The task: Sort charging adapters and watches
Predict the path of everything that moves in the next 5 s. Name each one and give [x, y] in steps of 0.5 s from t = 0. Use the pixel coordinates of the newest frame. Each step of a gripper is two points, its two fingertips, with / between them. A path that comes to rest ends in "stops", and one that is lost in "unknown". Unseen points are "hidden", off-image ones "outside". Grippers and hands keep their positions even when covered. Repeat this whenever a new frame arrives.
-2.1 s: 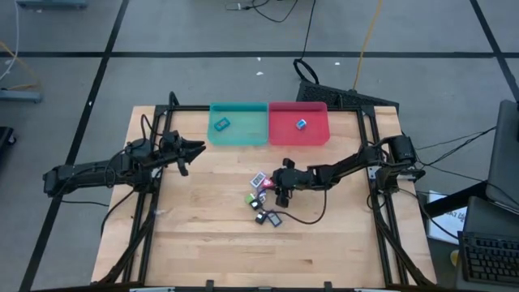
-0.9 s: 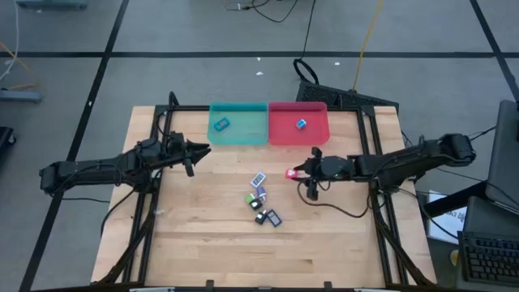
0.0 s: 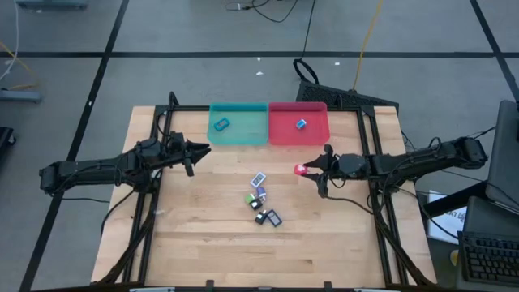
pink charging adapter: [300, 170] [299, 160] [298, 145] [302, 124] [302, 120] [301, 120] [296, 118] [290, 112] [290, 112] [293, 118] [296, 124]
robot's right gripper: [302, 173]/[303, 166] [300, 163]/[302, 156] [298, 147]/[302, 143] [301, 129]/[306, 125] [302, 120]/[308, 116] [296, 123]/[302, 120] [293, 123]/[297, 120] [288, 114]/[293, 110] [290, 116]/[295, 112] [292, 128]/[297, 124] [296, 134]/[301, 130]

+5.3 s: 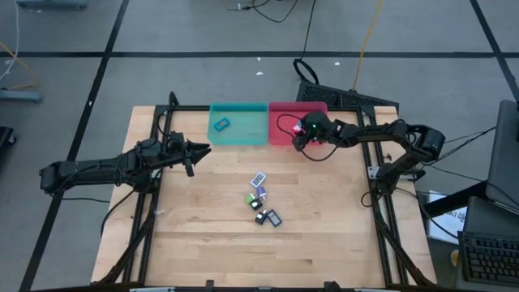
robot's left gripper: [209, 145]/[211, 149] [209, 145]/[211, 149] [209, 145]/[211, 149] [209, 145]/[211, 149] [209, 145]/[211, 149] [209, 145]/[211, 149] [208, 141]/[210, 144] [208, 140]/[210, 143] [214, 147]/[216, 150] [229, 161]/[229, 165] [241, 191]/[240, 197]
robot's right gripper: [295, 132]/[300, 128] [294, 132]/[300, 128] [294, 132]/[301, 125] [308, 141]/[314, 135] [316, 154]/[320, 149] [313, 177]/[313, 170] [318, 196]/[315, 188] stops

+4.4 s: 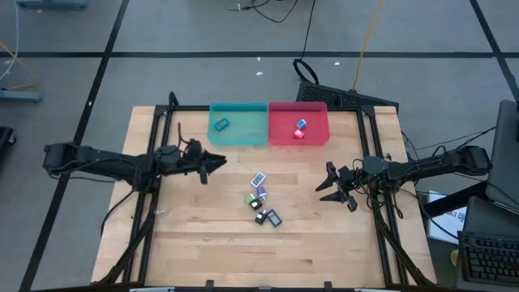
robot's left gripper: [226, 158]/[227, 161] [237, 183]/[236, 188] [257, 186]/[258, 192] [259, 178]/[265, 186] [254, 174]/[261, 181] [250, 177]/[255, 182] [251, 178]/[257, 187] [247, 181]/[253, 189] stops

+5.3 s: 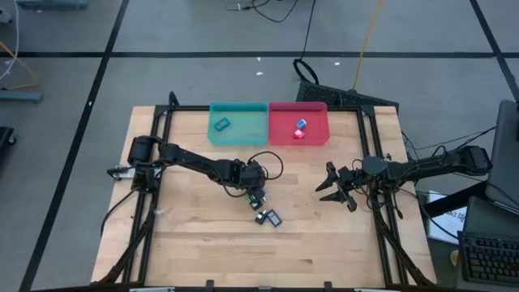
robot's left gripper: [247, 181]/[252, 188] [247, 181]/[252, 188] [247, 179]/[253, 186] [248, 173]/[254, 180] [250, 169]/[255, 176] [246, 173]/[252, 181] [240, 191]/[242, 199] [242, 191]/[244, 198] [242, 190]/[245, 198] stops

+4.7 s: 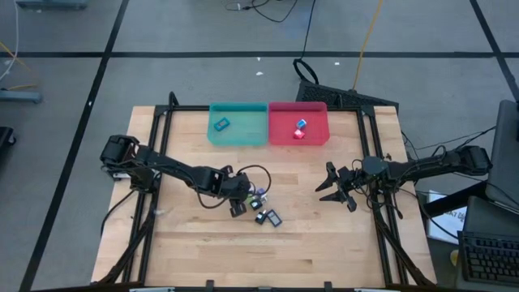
pale blue rectangular watch: [248, 191] [248, 191] [250, 191] [250, 191] [251, 191] [254, 188] [250, 177] [234, 143] [224, 126] stops
robot's left gripper: [242, 188]/[244, 195] [240, 187]/[243, 196] [240, 189]/[242, 196] [241, 189]/[242, 194] [242, 187]/[243, 190] [242, 183]/[243, 186] [243, 178]/[244, 181] [230, 144]/[232, 146] [220, 128]/[223, 129] [219, 133]/[221, 134] [219, 133]/[221, 134]

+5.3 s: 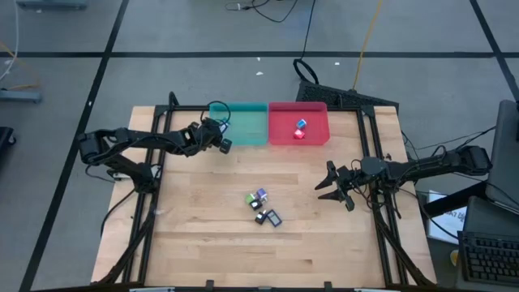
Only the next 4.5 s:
robot's left gripper: [219, 133]/[221, 135] [217, 132]/[222, 134] [222, 126]/[230, 132] [242, 154]/[247, 162] [245, 191]/[249, 201] [250, 193]/[254, 203] [247, 193]/[251, 202] stops

